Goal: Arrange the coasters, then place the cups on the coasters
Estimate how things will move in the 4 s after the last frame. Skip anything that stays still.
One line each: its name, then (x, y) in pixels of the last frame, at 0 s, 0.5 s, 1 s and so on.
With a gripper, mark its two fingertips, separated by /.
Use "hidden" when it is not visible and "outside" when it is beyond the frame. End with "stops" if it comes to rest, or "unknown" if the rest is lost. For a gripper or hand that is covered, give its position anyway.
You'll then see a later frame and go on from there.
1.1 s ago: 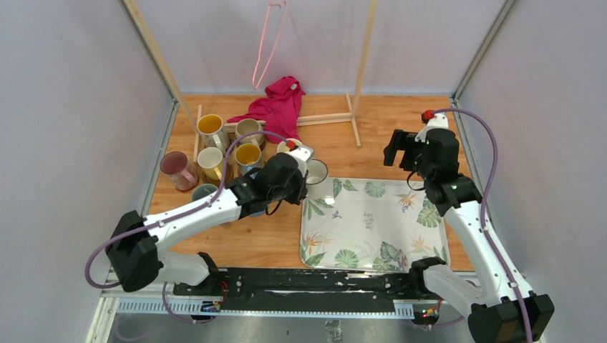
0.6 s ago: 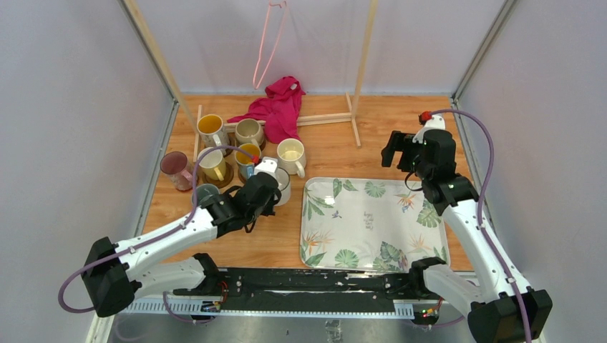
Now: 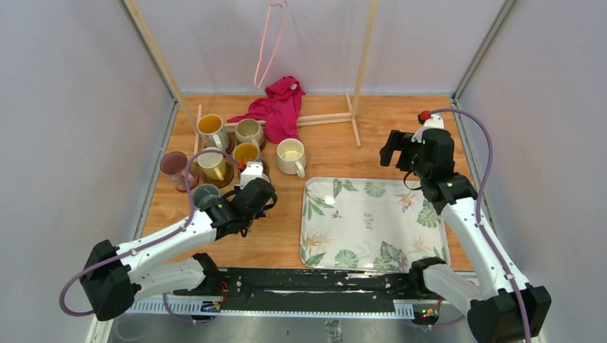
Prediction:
robot's left gripper: (255, 202)/(256, 202) (253, 205)/(254, 205) (251, 209)/(253, 209) (252, 209)/(253, 209) (247, 208)/(257, 207) (239, 202)/(263, 200) (242, 183)/(272, 184) (256, 172)/(285, 176) (258, 164)/(288, 170)
robot's right gripper: (382, 150)/(410, 153) (380, 150)/(408, 153) (379, 152)/(407, 154) (379, 152)/(406, 154) (379, 152)/(406, 154) (378, 151)/(406, 154) (378, 152)/(406, 154) (373, 160)/(400, 160) (377, 158)/(405, 159)

